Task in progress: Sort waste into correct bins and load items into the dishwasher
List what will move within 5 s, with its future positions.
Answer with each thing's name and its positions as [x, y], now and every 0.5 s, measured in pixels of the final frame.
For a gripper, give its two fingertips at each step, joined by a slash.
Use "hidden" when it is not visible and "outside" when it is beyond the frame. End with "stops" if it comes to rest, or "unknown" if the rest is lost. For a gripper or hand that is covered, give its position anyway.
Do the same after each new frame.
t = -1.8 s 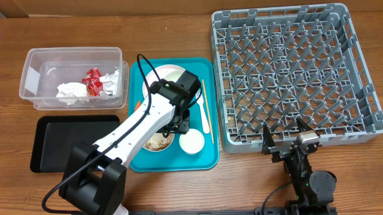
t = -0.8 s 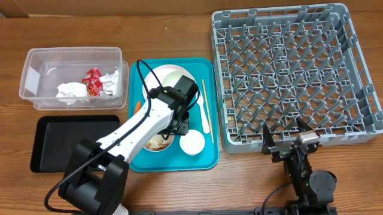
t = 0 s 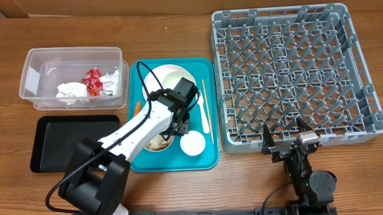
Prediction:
pink bowl: [158, 135] [157, 135] [157, 135] [156, 135] [153, 135] [152, 135] [150, 133] [149, 128] [147, 119] [111, 115] [69, 124]
rice and peanut scraps: [157, 138] [157, 138] [157, 138] [155, 138] [152, 138] [151, 138] [150, 136] [148, 132] [146, 124] [110, 119] [69, 127]
robot's left gripper: [169, 129]/[177, 129] [168, 131]/[176, 132] [168, 132]/[175, 132] [167, 132]/[171, 132] [163, 133]/[169, 132] [165, 133]/[168, 132] [166, 133]/[166, 133] [165, 128]/[165, 128] [165, 120]/[165, 120] [127, 109]/[127, 109] [79, 115]/[80, 115]

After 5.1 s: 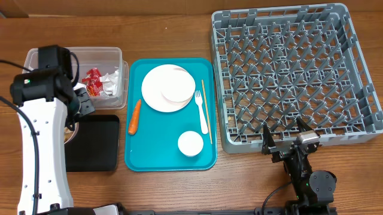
pink bowl: [61, 127] [76, 125] [83, 128] [85, 127] [86, 127] [87, 126] [87, 126] [88, 125] [87, 126] [87, 127] [98, 126]
rice and peanut scraps: [61, 130] [75, 131] [79, 136] [82, 140] [85, 145] [88, 149] stops
robot's left gripper: [76, 117]/[76, 117] [92, 116]/[92, 116] [92, 120]/[92, 120] [89, 118]/[89, 118] [84, 122]/[84, 122] [89, 124]/[89, 124] [87, 122]/[87, 122] stops

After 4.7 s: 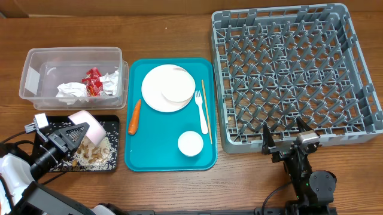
pink bowl: [87, 128] [107, 125] [128, 121] [145, 123] [157, 130] [160, 131] [163, 132] stops
robot's left gripper: [87, 125]/[87, 125] [92, 110]/[92, 110] [137, 110]/[137, 110] [166, 125]/[166, 125] [171, 131]/[172, 131] [173, 131]/[175, 131] [169, 117]/[169, 117] [138, 105]/[149, 106] [123, 109]/[154, 111] [134, 108]/[147, 109] [132, 117]/[144, 118]

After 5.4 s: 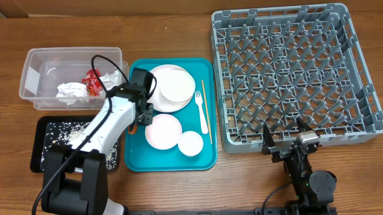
orange carrot: [135, 117] [135, 117] [135, 117] [138, 117] [138, 118] [138, 120] [135, 112] [112, 112] [86, 121] [73, 131] [69, 140]
robot's left gripper: [130, 117]/[141, 118] [126, 118]/[139, 118] [130, 120]/[143, 120] [133, 120]/[145, 120] [134, 119]/[146, 119] [136, 119]/[142, 119] [132, 110]/[138, 110] [107, 111]/[114, 109] [83, 125]/[88, 121] [73, 140]/[77, 135] [71, 148]/[73, 143]

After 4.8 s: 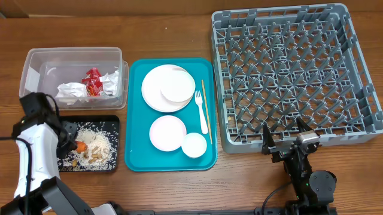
orange carrot: [68, 140] [72, 139] [69, 134] [70, 131] [73, 127] hidden hidden hidden hidden hidden hidden
robot's left gripper: [67, 147]/[70, 141] [73, 143]/[74, 137] [70, 138]/[70, 131] [69, 136]/[70, 129] [70, 135]/[72, 124] [82, 119]/[87, 107] [89, 131]/[104, 110] [77, 138]/[96, 116] stops

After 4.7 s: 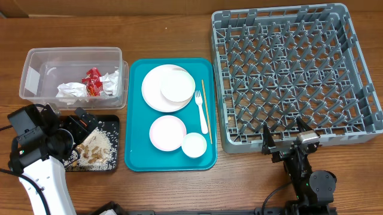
robot's left gripper: [75, 139]/[94, 117] [75, 139]/[94, 117] [75, 139]/[94, 117] [75, 139]/[94, 117] [89, 134]/[103, 113] [128, 121]/[140, 113] [166, 124]/[186, 124] [178, 138]/[190, 137] [179, 140]/[187, 140] stops

